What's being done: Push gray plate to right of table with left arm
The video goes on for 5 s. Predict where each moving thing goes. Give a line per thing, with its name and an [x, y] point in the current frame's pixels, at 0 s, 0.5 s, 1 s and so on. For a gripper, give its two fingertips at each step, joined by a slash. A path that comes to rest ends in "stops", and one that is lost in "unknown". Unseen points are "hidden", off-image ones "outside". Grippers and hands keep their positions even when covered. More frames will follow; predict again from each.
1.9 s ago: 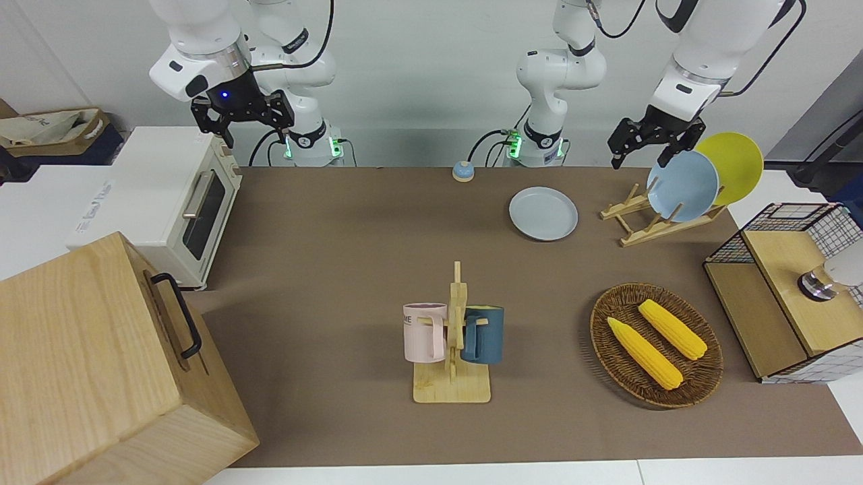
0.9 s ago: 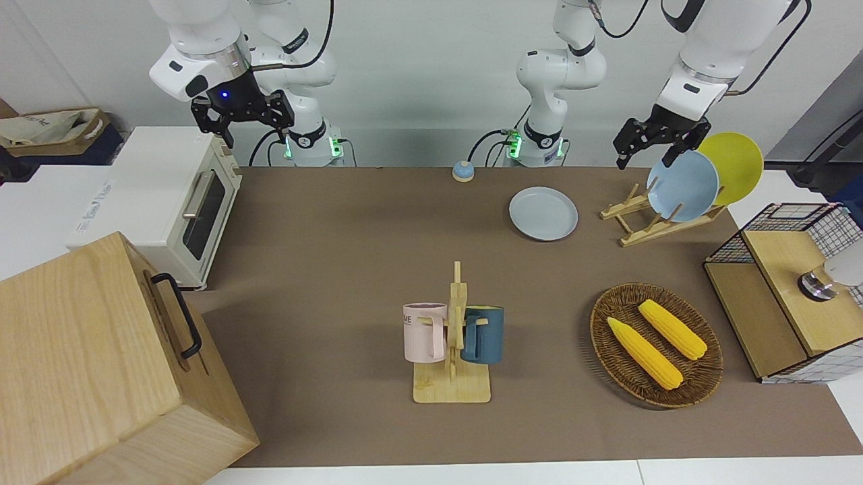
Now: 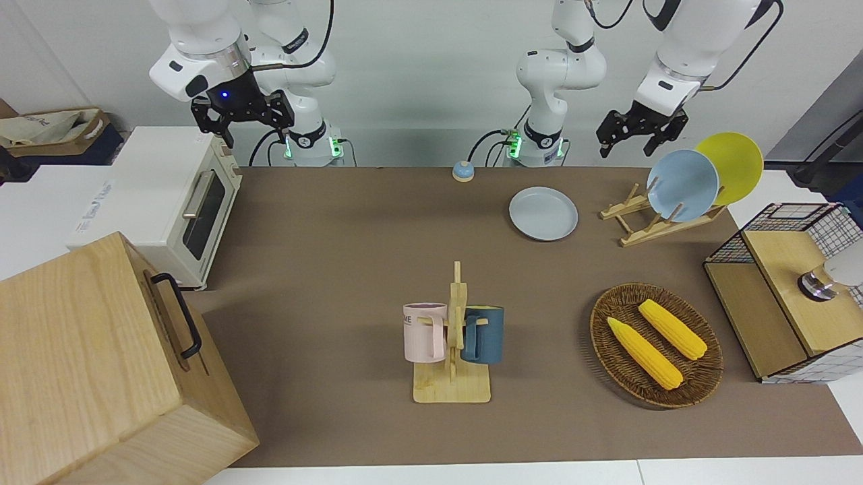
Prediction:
robot's left gripper: [603, 155]/[644, 153] [595, 153]/[634, 151] [587, 165]/[624, 162] [575, 176]/[610, 174] [569, 187]/[602, 185] [565, 193]/[598, 192] [562, 199]/[594, 198] [563, 212]/[594, 210] stops

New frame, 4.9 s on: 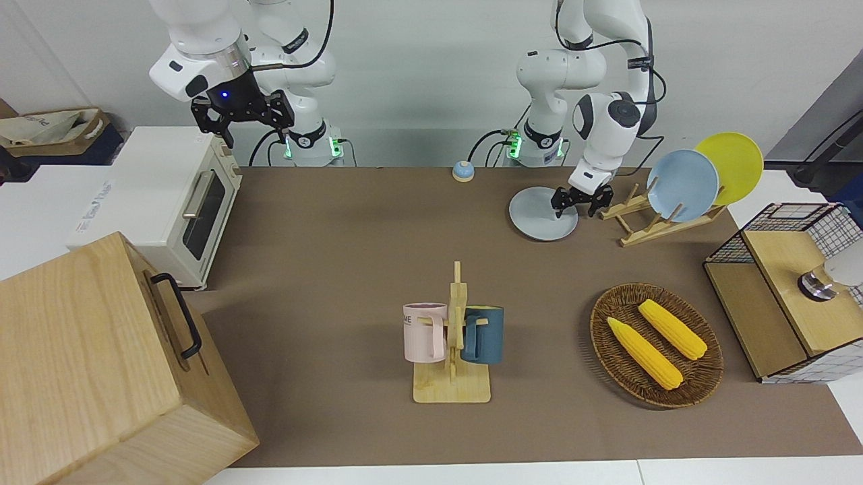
gray plate: [543, 213] [543, 213] [543, 216] [539, 217] [531, 219] [516, 220] [499, 222] [469, 225] [442, 225] [417, 226] [389, 225]
robot's left gripper: [559, 216]/[589, 215] [562, 219]/[583, 218] [572, 220]/[574, 220] [572, 220]/[573, 220] [561, 221]/[562, 221] [546, 222]/[547, 222] [529, 224]/[530, 224] [504, 227]/[506, 227] [477, 229]/[478, 229] [450, 229]/[451, 229] [420, 227]/[421, 227]

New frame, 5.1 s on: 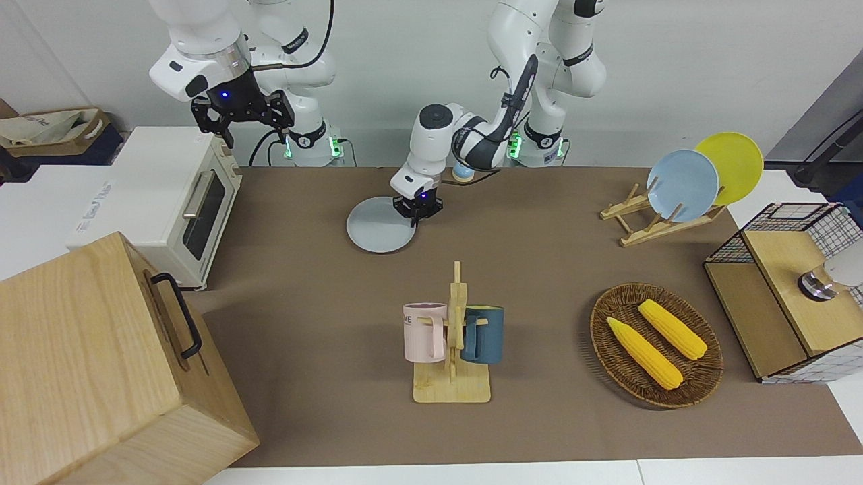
gray plate: [382, 225] [360, 224] [348, 224] stops
robot's left gripper: [414, 226]/[415, 226] [392, 224]/[393, 224] [380, 224]/[381, 224] [377, 225]/[382, 225] [364, 223]/[394, 223] [367, 224]/[399, 223] [394, 225]/[427, 223] [429, 214]/[465, 214] [490, 191]/[528, 193] [553, 169]/[592, 174] [599, 157]/[638, 163]

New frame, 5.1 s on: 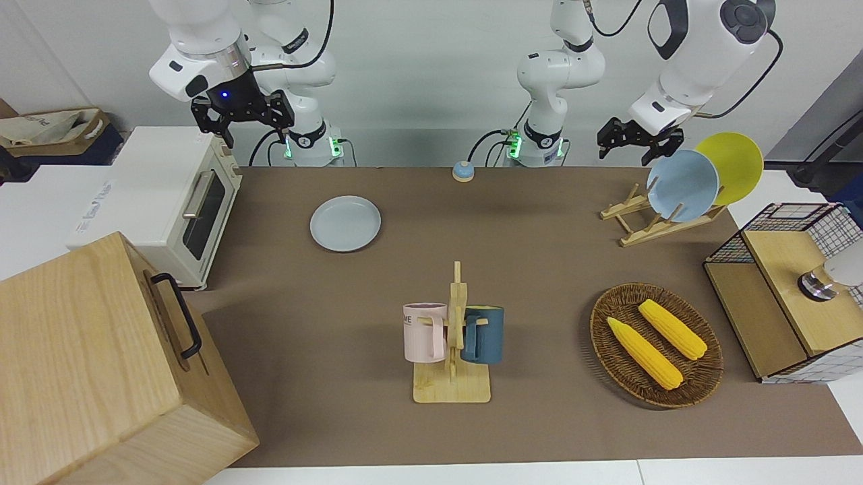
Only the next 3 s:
robot's left gripper: [603, 156]/[642, 162] [616, 150]/[658, 154] [632, 137]/[677, 141] [629, 138]/[674, 141] [623, 151]/[667, 154] stops

